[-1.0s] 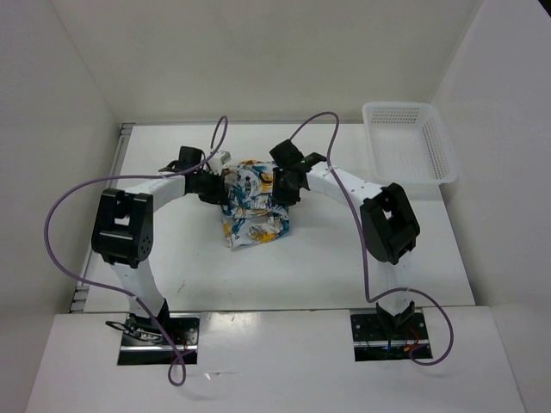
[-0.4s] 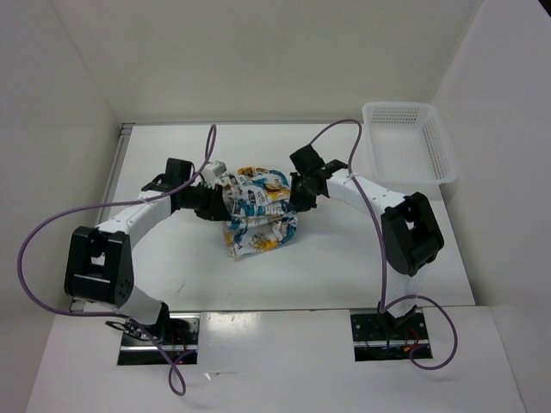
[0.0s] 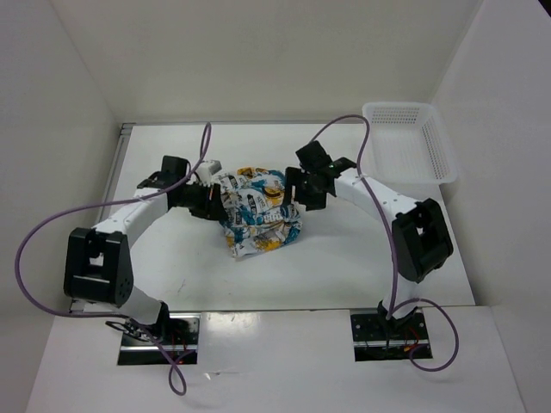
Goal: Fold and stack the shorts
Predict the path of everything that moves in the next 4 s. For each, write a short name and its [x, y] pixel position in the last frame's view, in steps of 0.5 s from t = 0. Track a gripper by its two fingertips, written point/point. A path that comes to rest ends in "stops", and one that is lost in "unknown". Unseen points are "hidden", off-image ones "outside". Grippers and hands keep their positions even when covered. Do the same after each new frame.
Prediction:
robot's left gripper: [220, 216]/[228, 218] [246, 207]/[246, 207] [244, 219]/[244, 219] [242, 202]/[242, 202] [241, 209]/[241, 209] [227, 186]/[244, 192] [197, 165]/[217, 172] [172, 160]/[196, 166] unknown
robot's right gripper: [284, 205]/[306, 208] [284, 199]/[284, 199] [299, 223]/[299, 223] [277, 172]/[277, 172] [271, 187]/[274, 188] [279, 133]/[307, 140] [332, 168]/[361, 177] [356, 170]/[386, 182] unknown

